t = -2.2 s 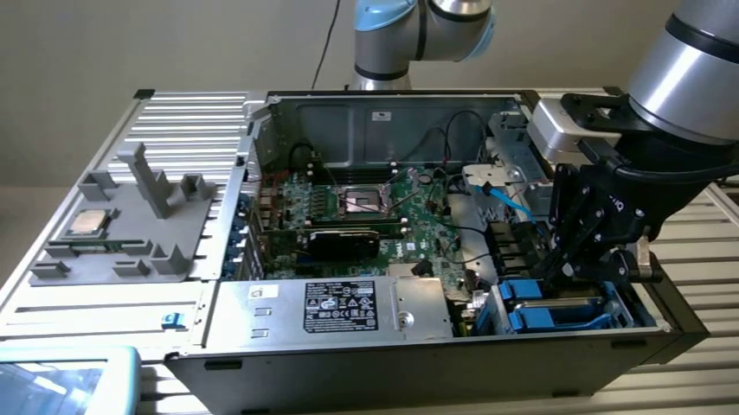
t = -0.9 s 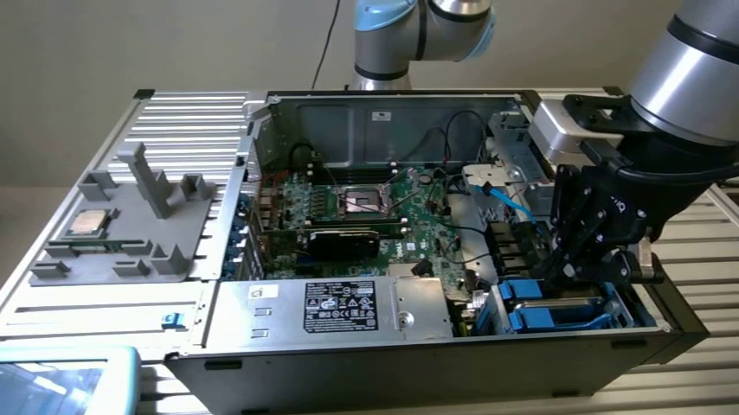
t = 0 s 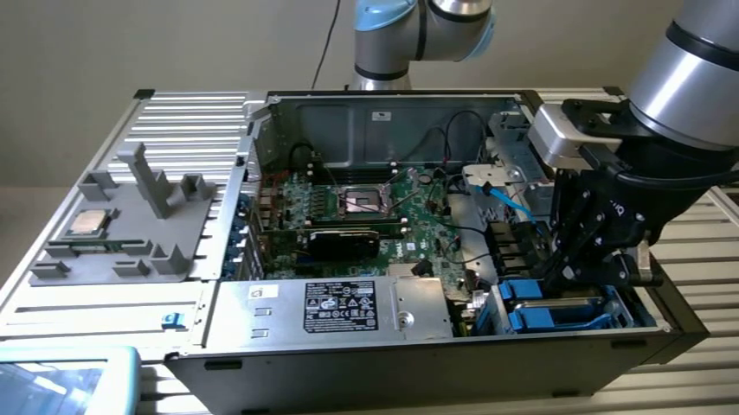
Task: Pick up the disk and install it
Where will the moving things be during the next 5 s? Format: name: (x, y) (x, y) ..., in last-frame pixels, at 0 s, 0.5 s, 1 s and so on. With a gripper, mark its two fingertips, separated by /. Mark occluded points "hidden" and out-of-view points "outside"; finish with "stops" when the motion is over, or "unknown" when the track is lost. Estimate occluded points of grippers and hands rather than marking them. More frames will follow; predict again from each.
gripper: (556, 274)/(558, 279) (556, 274)/(558, 279) (556, 271)/(560, 279) (559, 264)/(565, 276) (568, 258)/(575, 270) stops

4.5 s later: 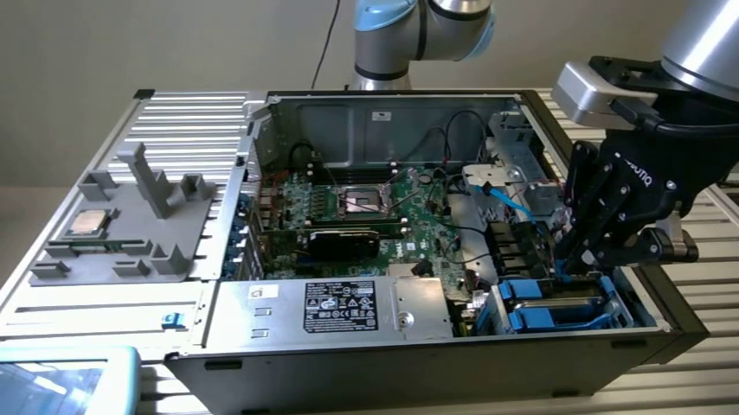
gripper: (568, 255)/(575, 267) (567, 255)/(574, 267) (566, 255)/(573, 267) (566, 255)/(573, 267) (566, 255)/(573, 267) (569, 259)/(571, 263) (570, 261)/(570, 261) (570, 260)/(571, 261) (568, 255)/(568, 256) stops

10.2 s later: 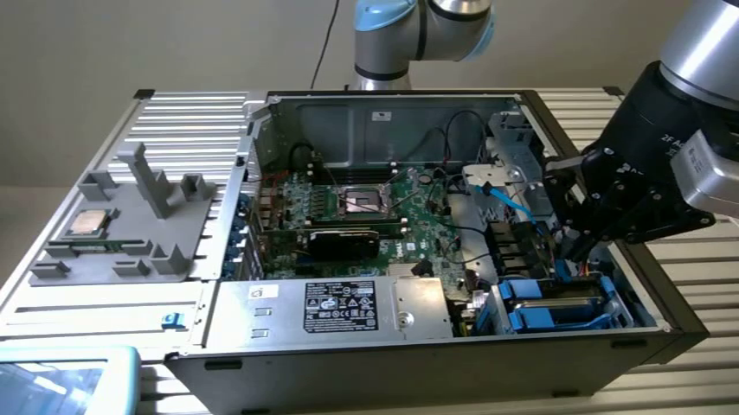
gripper: (573, 250)/(573, 250) (573, 249)/(573, 249) (572, 249)/(573, 249) (571, 246)/(571, 246) (571, 246)/(571, 246) (569, 247)/(569, 247) (568, 250)/(569, 250) (567, 259)/(568, 259) (563, 264)/(564, 264) (565, 270)/(566, 270) (563, 272)/(564, 272)

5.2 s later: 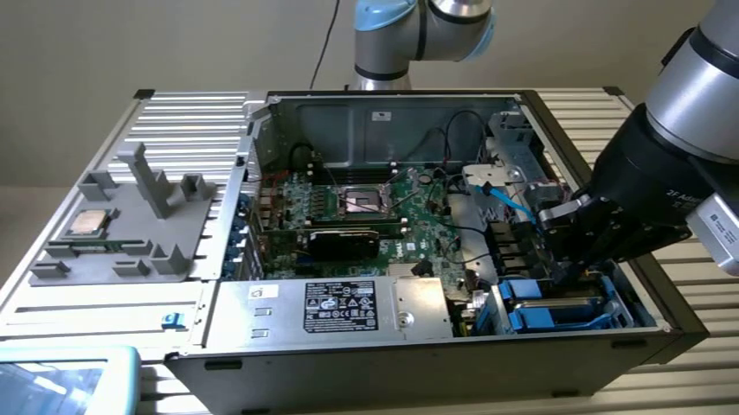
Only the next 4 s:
gripper: (562, 272)/(563, 272) (563, 271)/(564, 271) (571, 269)/(571, 269) (577, 269)/(577, 269) (577, 270)/(578, 270) (575, 272)/(576, 272) (577, 268)/(578, 268) (587, 253)/(588, 253) (589, 236)/(590, 236)

